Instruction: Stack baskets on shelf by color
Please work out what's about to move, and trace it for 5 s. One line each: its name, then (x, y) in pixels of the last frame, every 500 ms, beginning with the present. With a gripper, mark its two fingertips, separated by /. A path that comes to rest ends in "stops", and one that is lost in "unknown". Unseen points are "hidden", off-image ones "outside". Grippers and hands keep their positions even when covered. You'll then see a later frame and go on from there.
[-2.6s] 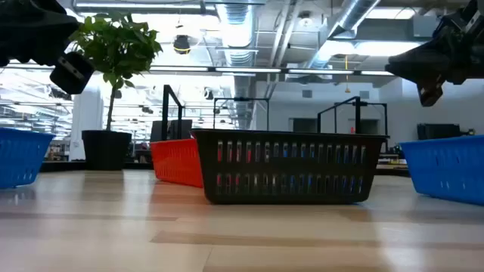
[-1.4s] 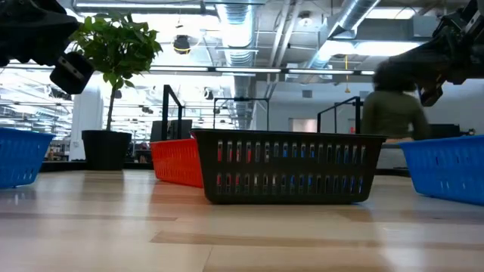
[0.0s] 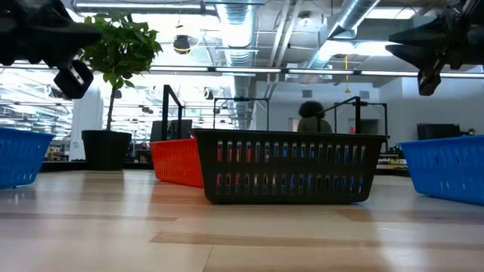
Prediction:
blue plastic basket: (8, 158) (8, 158) (8, 158) (8, 158) (8, 158) (8, 158) (12, 158) (27, 138) (92, 43) (203, 9) (267, 47)
robot's left gripper: (104, 39)/(104, 39) (121, 50)/(120, 46) outside (112, 33)/(103, 8) (63, 85)/(44, 66) (28, 139)/(1, 130) (23, 153)/(4, 149) (14, 156)/(14, 156) (122, 55)/(122, 55) (198, 12)/(198, 12) (260, 62)/(260, 62)
robot's right gripper: (390, 36)/(386, 47) (389, 37)/(385, 48) (390, 31)/(382, 55) (390, 32)/(382, 56) (389, 37)/(382, 61) (389, 41)/(382, 64) stops

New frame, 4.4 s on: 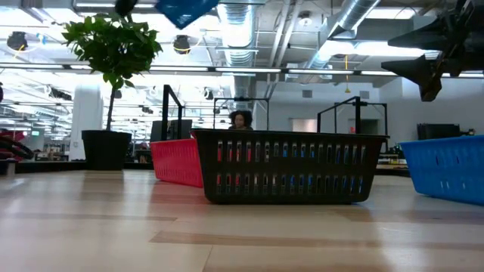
blue plastic basket: (189, 2) (260, 35) (294, 97) (290, 115) (284, 122) (277, 129) (275, 132) (279, 129) (282, 126) (283, 132) (287, 140)
robot's left gripper: (187, 8)/(187, 8) (250, 49)/(250, 49) (275, 106)/(275, 106) (266, 121)/(268, 120) (260, 125)/(261, 124) (252, 129)/(253, 129) (252, 149)/(254, 148) (260, 145)/(262, 144) (269, 140)/(271, 139) (269, 139)/(272, 137) (270, 135)/(284, 123)

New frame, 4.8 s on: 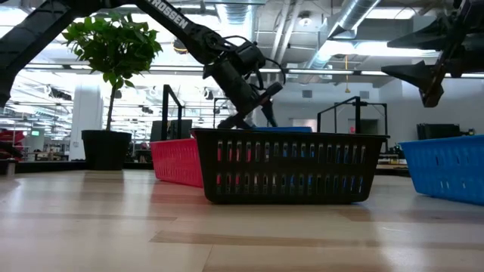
blue plastic basket: (283, 140) (293, 140) (293, 140) (293, 140) (294, 140) stops
robot's left gripper: (268, 140)/(279, 132) (257, 111)/(269, 97) (239, 9)/outside outside outside outside (219, 24)/(229, 9) (263, 106)/(280, 100) (273, 130)/(291, 123) (277, 147)/(295, 143) (275, 161)/(289, 160)
robot's right gripper: (388, 44)/(382, 69) (389, 34)/(382, 61) (350, 9)/(353, 27) (300, 99)/(302, 100) (308, 126)/(308, 126) (312, 127)/(312, 126) (328, 77)/(330, 77) (360, 46)/(367, 54) stops

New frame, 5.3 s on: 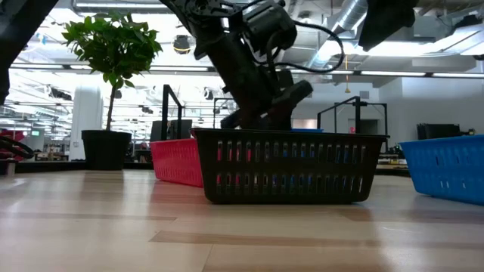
blue plastic basket: (319, 166) (328, 166) (331, 126) (310, 98) (295, 86) (295, 88) (292, 103) (295, 111) (295, 115) (297, 125) (297, 132)
black plastic basket: (289, 166) (249, 165) (234, 165) stops
robot's left gripper: (282, 154)/(293, 153) (291, 149)/(291, 149) (304, 112)/(304, 112) (276, 81)/(276, 81) (273, 75)/(274, 75) (271, 80)/(271, 79) (265, 98)/(266, 97) (274, 107)/(275, 106) (273, 108)/(274, 107) (272, 110)/(278, 104) (290, 100)/(299, 92)
robot's right gripper: (360, 46)/(365, 52) (360, 46)/(365, 52) (362, 48)/(367, 53) (369, 44)/(376, 50) (371, 44)/(378, 49) (371, 44)/(377, 49) (371, 45)/(378, 49) (372, 45)/(379, 50) (372, 45)/(379, 50) (372, 45)/(379, 50) (377, 43)/(385, 49)

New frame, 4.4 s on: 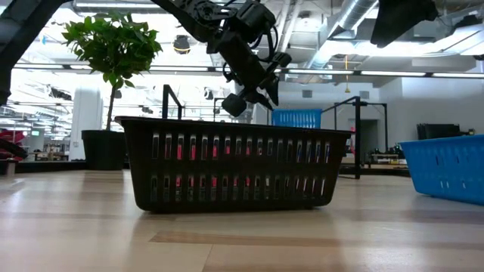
blue plastic basket: (296, 123) (297, 131) (298, 138) stops
blue plastic basket: (463, 170) (463, 170) (463, 170) (463, 170) (463, 170) (452, 169) (438, 169) (430, 168) (430, 168) (426, 168) (416, 168)
black plastic basket: (234, 165) (234, 165) (234, 165) (234, 165) (234, 165) (234, 165) (234, 165) (234, 165) (234, 165) (239, 165) (254, 165)
robot's left gripper: (273, 109)/(277, 105) (287, 105)/(295, 98) (287, 73)/(296, 63) (267, 28)/(274, 19) (255, 27)/(262, 18) (252, 30)/(259, 22) (249, 45)/(255, 40) (295, 67)/(304, 59) (337, 97)/(343, 92) (395, 111)/(398, 116) (388, 144)/(387, 153)
robot's right gripper: (372, 45)/(379, 50) (373, 44)/(381, 50) (423, 69)/(432, 76) outside outside (407, 148)/(421, 147) (360, 103)/(372, 105) (372, 53)/(382, 60) (378, 55)/(387, 62) stops

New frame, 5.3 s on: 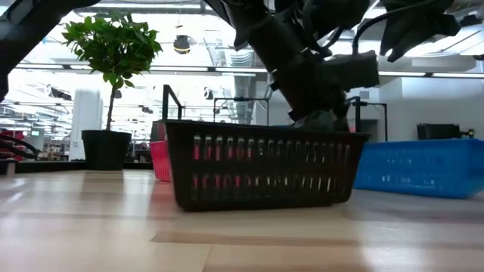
blue plastic basket: (410, 168) (373, 156) (337, 145) (316, 126) (299, 105) (288, 90) (291, 98) (294, 100) (293, 105) (291, 111) (290, 117)
robot's left gripper: (353, 156)/(351, 166) (317, 144)/(316, 146) (302, 121)/(302, 121) (265, 52)/(266, 52) (267, 61)/(267, 61) (260, 76)/(260, 76) (259, 90)/(259, 90) (263, 89)/(263, 89) (264, 89)/(264, 89) (265, 89)/(265, 89) (271, 83)/(261, 91)

